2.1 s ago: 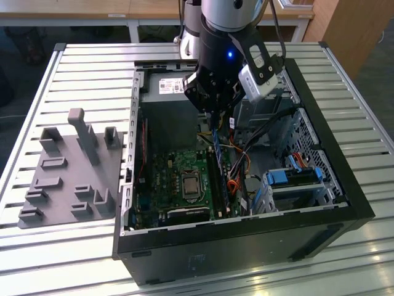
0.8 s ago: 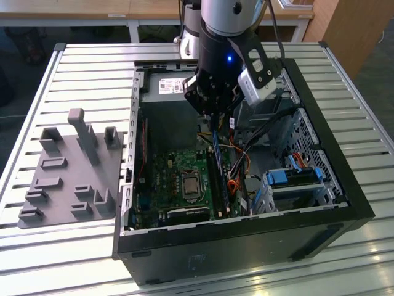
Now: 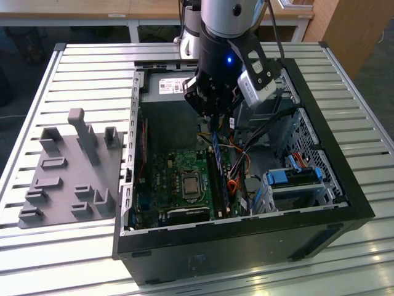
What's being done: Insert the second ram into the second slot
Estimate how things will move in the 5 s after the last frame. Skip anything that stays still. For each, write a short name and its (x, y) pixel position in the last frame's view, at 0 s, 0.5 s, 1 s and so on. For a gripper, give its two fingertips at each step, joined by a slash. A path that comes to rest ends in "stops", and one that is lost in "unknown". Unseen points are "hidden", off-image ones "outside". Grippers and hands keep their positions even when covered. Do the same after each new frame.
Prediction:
black robot gripper: (212, 133)/(217, 133) (212, 133)/(217, 133) (212, 134)/(217, 134) (212, 135)/(216, 135) (211, 136)/(216, 136) (211, 137)/(216, 137) (211, 137)/(216, 137) (211, 138)/(216, 138) stops

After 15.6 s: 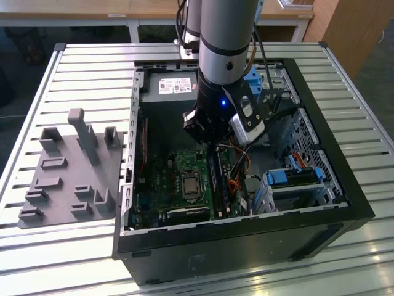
blue RAM stick: (213, 164) (213, 165) (213, 165) (213, 166) (213, 166) (213, 167) (213, 169) (214, 170) stops
black robot gripper: (209, 155)/(214, 155) (209, 155)/(214, 155) (209, 156)/(214, 156) (209, 156)/(214, 156) (209, 157)/(214, 157) (209, 158)/(214, 158) (210, 160)/(214, 160) (210, 162)/(214, 162) stops

